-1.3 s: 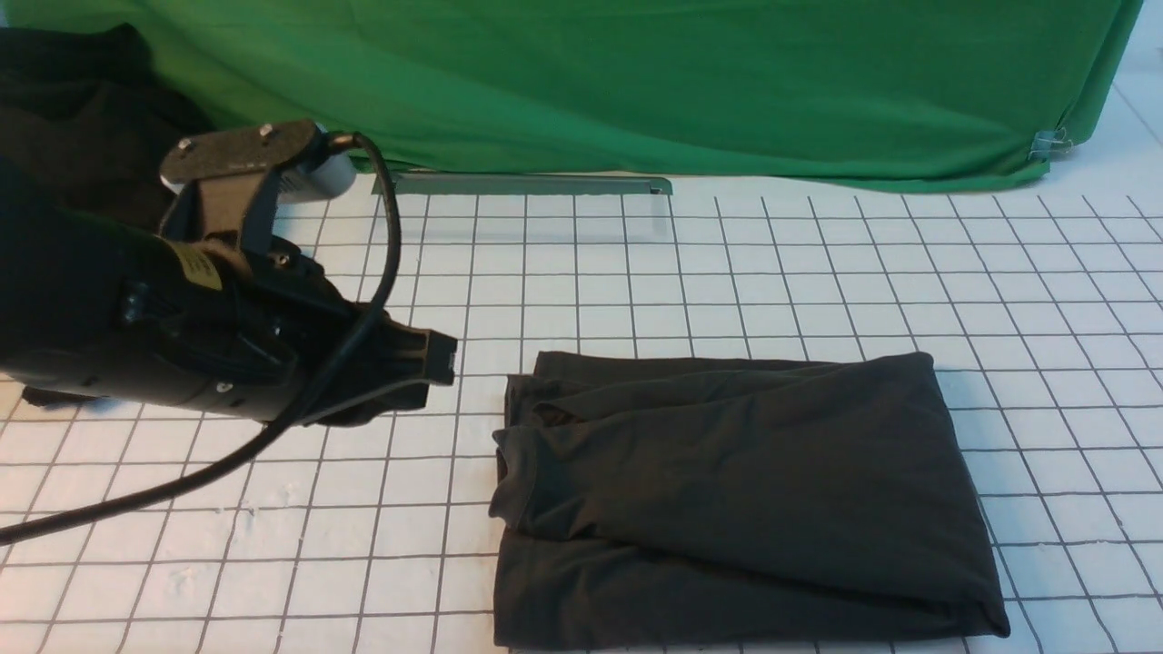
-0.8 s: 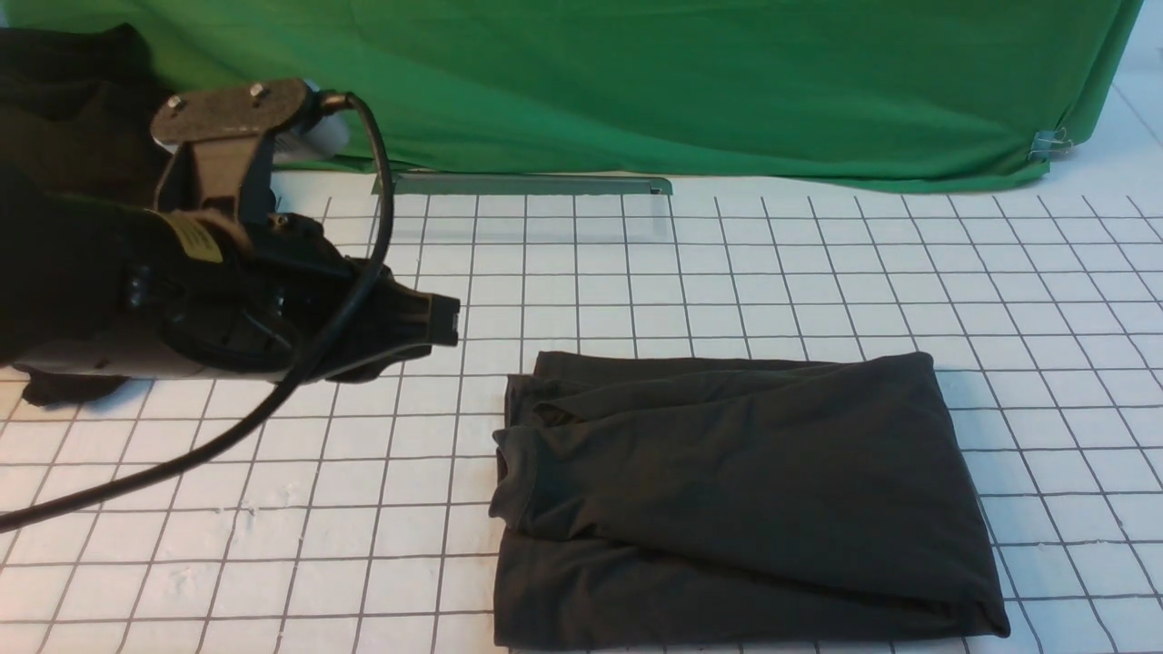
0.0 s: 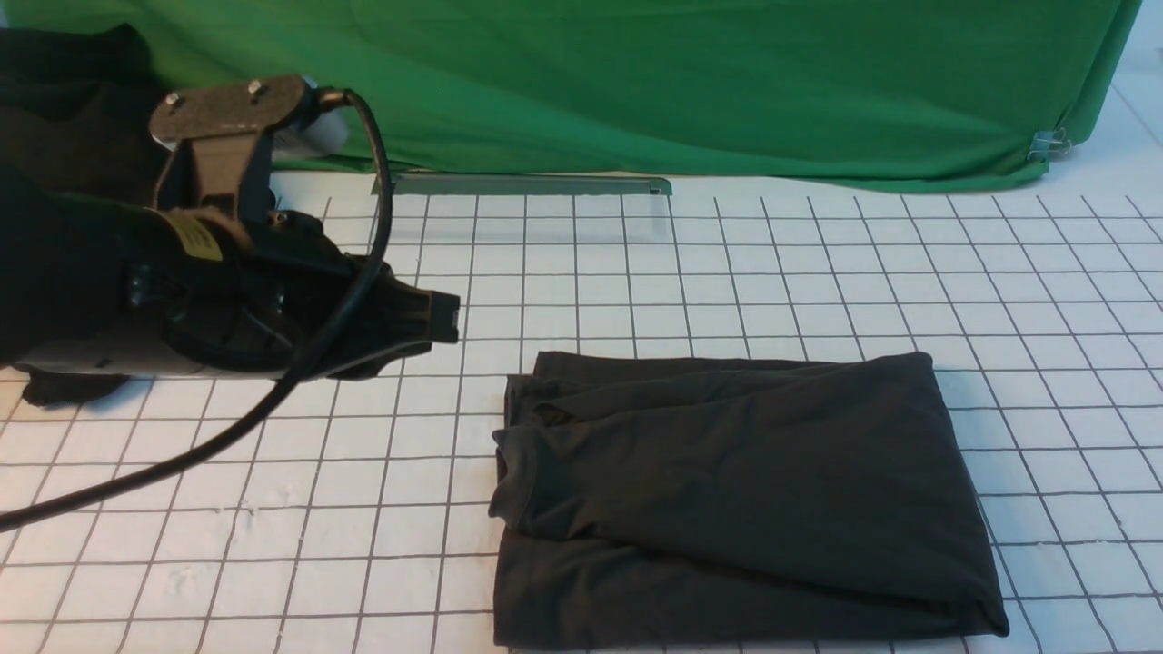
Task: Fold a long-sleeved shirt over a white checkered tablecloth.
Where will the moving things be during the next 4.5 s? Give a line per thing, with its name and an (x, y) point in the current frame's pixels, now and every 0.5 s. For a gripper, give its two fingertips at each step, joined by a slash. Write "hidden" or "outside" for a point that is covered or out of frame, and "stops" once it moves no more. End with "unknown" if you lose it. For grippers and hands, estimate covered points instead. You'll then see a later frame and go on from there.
robot's left gripper: (420, 329)/(421, 329) (387, 336)/(387, 336) (183, 333)/(183, 333) (38, 480)/(39, 480) (2, 462)/(2, 462) (68, 498)/(68, 498) outside (8, 594)/(9, 594) stops

